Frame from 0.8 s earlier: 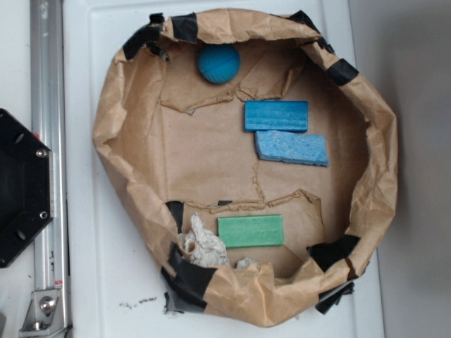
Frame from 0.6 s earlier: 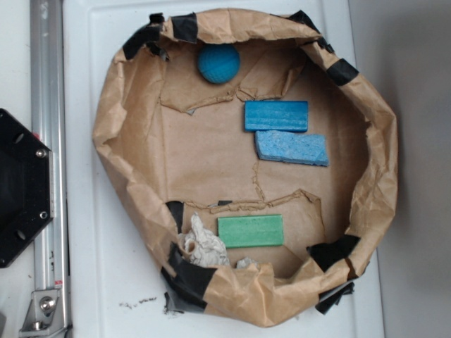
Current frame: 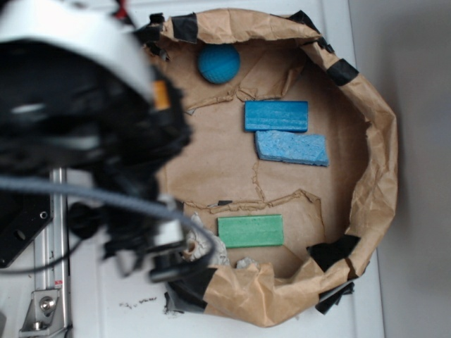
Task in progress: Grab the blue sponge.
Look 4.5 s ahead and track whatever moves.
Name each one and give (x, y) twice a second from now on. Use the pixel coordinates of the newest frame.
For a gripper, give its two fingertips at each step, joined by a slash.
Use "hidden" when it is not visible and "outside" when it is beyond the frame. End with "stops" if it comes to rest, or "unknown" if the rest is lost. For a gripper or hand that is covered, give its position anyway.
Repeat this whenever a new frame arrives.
light blue sponge: (292, 148) (292, 148) (292, 148) (290, 147) (283, 149) (272, 150) (276, 136) (280, 126) (276, 126) (283, 136)
dark blue block: (276, 116) (276, 116) (276, 116) (267, 118) (259, 120) hidden (228, 125) stops
robot's right gripper: (139, 105)/(162, 197) (314, 77)/(327, 152) (336, 83)/(328, 152) (321, 94)/(312, 155) (319, 93)/(309, 151) (284, 140)/(273, 181) (289, 124)/(285, 170) (281, 96)/(294, 143) (278, 103)/(291, 150) (286, 111)/(297, 159)

